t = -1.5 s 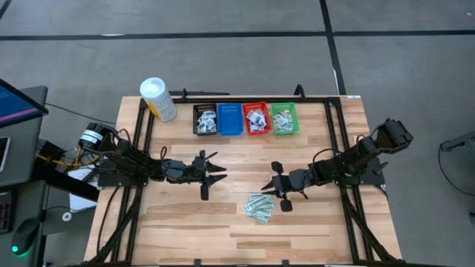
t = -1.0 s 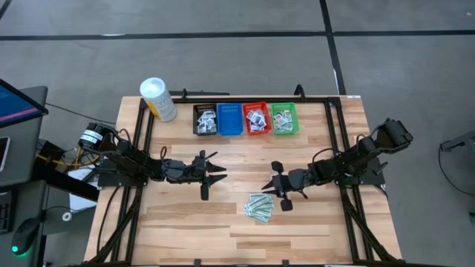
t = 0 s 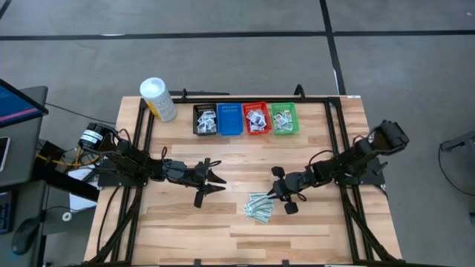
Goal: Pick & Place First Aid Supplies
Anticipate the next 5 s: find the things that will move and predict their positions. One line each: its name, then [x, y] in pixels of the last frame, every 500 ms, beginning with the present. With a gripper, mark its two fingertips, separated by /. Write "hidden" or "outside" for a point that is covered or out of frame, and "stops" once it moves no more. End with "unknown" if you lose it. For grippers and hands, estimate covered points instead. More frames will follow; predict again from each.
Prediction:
wrapped adhesive bandage: [258, 200] [258, 200] [258, 200] [258, 200] [258, 200] [257, 201] [256, 201] [255, 201] [254, 197] [249, 179] [243, 170]
robot's left gripper: [226, 183]/[226, 188] [226, 183]/[226, 188] [226, 183]/[226, 188] [226, 183]/[226, 188] [226, 183]/[226, 188] [226, 183]/[226, 188] [226, 183]/[226, 188] [226, 183]/[226, 188] [227, 179]/[226, 185] [227, 175]/[227, 180] [230, 168]/[230, 172]
robot's right gripper: [268, 199]/[267, 197] [265, 200]/[264, 197] [266, 202]/[264, 195] [266, 202]/[264, 195] [266, 202]/[264, 195] [266, 202]/[264, 196] [265, 202]/[263, 197] [265, 201]/[264, 198] [262, 194]/[262, 194] [257, 179]/[257, 179] [252, 171]/[252, 171]

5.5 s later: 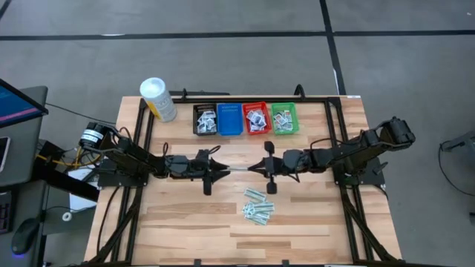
wrapped adhesive bandage: [239, 169] [237, 166] [237, 165] [238, 163] [235, 148] [231, 134] [229, 122] [230, 123] [231, 125] [231, 128] [231, 129]
robot's left gripper: [230, 168]/[230, 172] [230, 165]/[230, 167] [230, 166]/[230, 166] [230, 167]/[230, 167] [233, 167]/[233, 167] [229, 138]/[229, 138] [222, 125]/[222, 125] [220, 115]/[220, 115] [223, 125]/[223, 125] stops

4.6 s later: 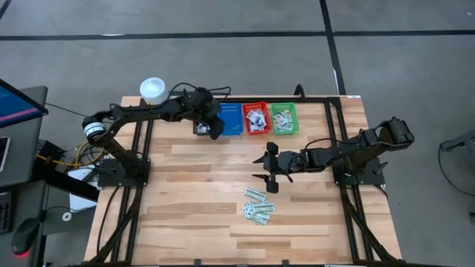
robot's left gripper: [223, 124]/[223, 125] [224, 123]/[225, 123] [233, 158]/[233, 158] [241, 172]/[241, 174] [246, 176]/[246, 179] [248, 181]/[248, 183] [247, 176]/[246, 179] [236, 178]/[236, 181] stops
robot's right gripper: [253, 176]/[253, 164] [253, 176]/[253, 164] [260, 185]/[258, 174] [262, 192]/[260, 180] [267, 198]/[265, 187] [267, 203]/[265, 191] [262, 204]/[260, 192] [261, 204]/[258, 192] [260, 199]/[259, 191] [260, 196]/[259, 193] [262, 192]/[261, 189]

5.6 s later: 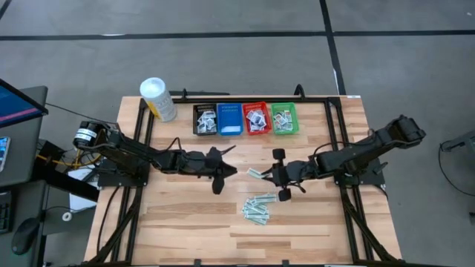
wrapped adhesive bandage: [256, 174] [256, 170] [256, 170] [256, 170] [255, 170] [251, 171] [250, 171] [250, 171] [251, 170] [252, 171] [248, 156]
robot's left gripper: [236, 170]/[237, 172] [235, 154]/[236, 155] [237, 151]/[239, 155] [241, 154]/[241, 160] [244, 161]/[243, 166] [245, 161]/[244, 167] [247, 168]/[246, 174] stops
robot's right gripper: [262, 179]/[262, 176] [262, 175]/[262, 171] [262, 175]/[262, 171] [262, 175]/[261, 172] [261, 175]/[261, 172] [258, 176]/[257, 172] [256, 175]/[256, 171] [256, 175]/[256, 171] [256, 175]/[256, 171] [257, 178]/[256, 170] [259, 180]/[257, 166]

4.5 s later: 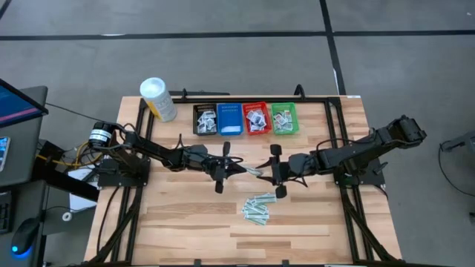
wrapped adhesive bandage: [252, 171] [248, 156] [243, 140] [233, 119] [228, 120] [229, 123] stops
robot's left gripper: [246, 171]/[246, 171] [246, 171]/[246, 171] [243, 157]/[243, 157] [229, 121]/[229, 122] [227, 118]/[227, 118] [226, 116]/[228, 120] [234, 134]/[237, 139] [239, 152]/[240, 158] stops
robot's right gripper: [257, 178]/[256, 170] [259, 180]/[257, 166] [257, 174]/[257, 160] [257, 173]/[257, 159] [257, 173]/[258, 159] [258, 174]/[258, 160] [269, 197]/[266, 183] [272, 202]/[271, 189] [274, 201]/[274, 188] [276, 206]/[275, 193] [276, 205]/[275, 193]

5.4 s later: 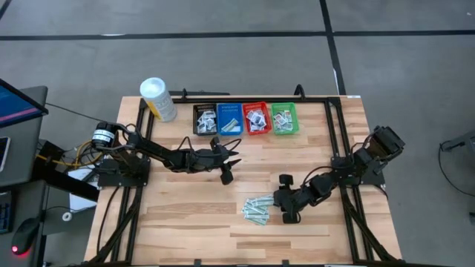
wrapped adhesive bandage: [267, 200] [268, 200] [266, 198] [259, 183] [256, 169] [250, 165] [249, 162] [238, 179] stops
robot's left gripper: [239, 154]/[241, 159] [239, 154]/[241, 159] [239, 154]/[241, 160] [241, 164]/[243, 169] [245, 166]/[246, 171] [245, 162]/[246, 166] [245, 162]/[246, 165] [246, 164]/[246, 164] [245, 164]/[245, 164] [234, 171]/[234, 176] [231, 175]/[230, 183]
robot's right gripper: [275, 202]/[275, 195] [274, 201]/[274, 197] [273, 201]/[273, 197] [266, 184]/[266, 180] [263, 170]/[264, 166] [258, 168]/[259, 164] [258, 166]/[258, 162] [257, 169]/[258, 165] stops

